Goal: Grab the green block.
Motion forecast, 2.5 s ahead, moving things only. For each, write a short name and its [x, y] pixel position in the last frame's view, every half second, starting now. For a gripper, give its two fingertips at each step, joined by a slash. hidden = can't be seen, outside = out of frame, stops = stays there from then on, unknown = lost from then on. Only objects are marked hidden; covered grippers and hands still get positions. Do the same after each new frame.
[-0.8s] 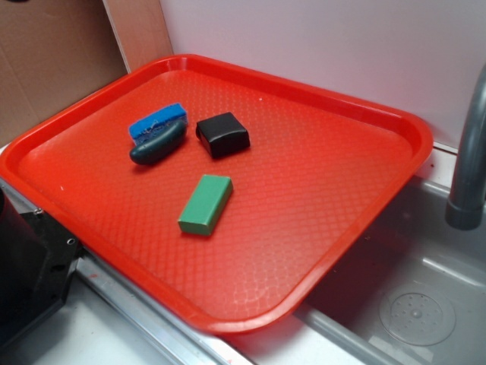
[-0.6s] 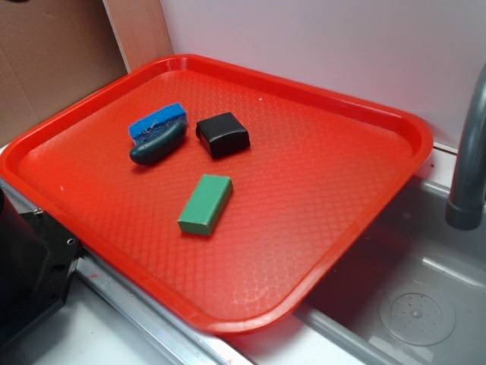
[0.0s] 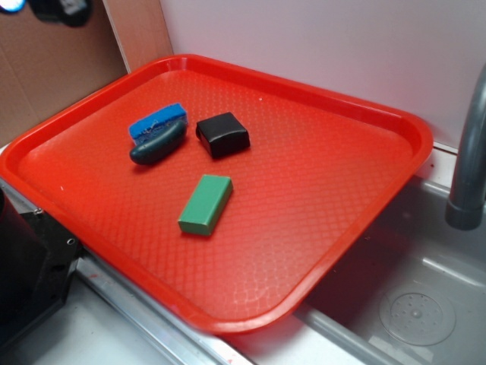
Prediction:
robot's right gripper: [20, 11]/[73, 19] [92, 94]/[154, 85] [148, 158]/[213, 150] [176, 198]/[239, 194] [191, 218]/[238, 217] [174, 217]/[219, 222]

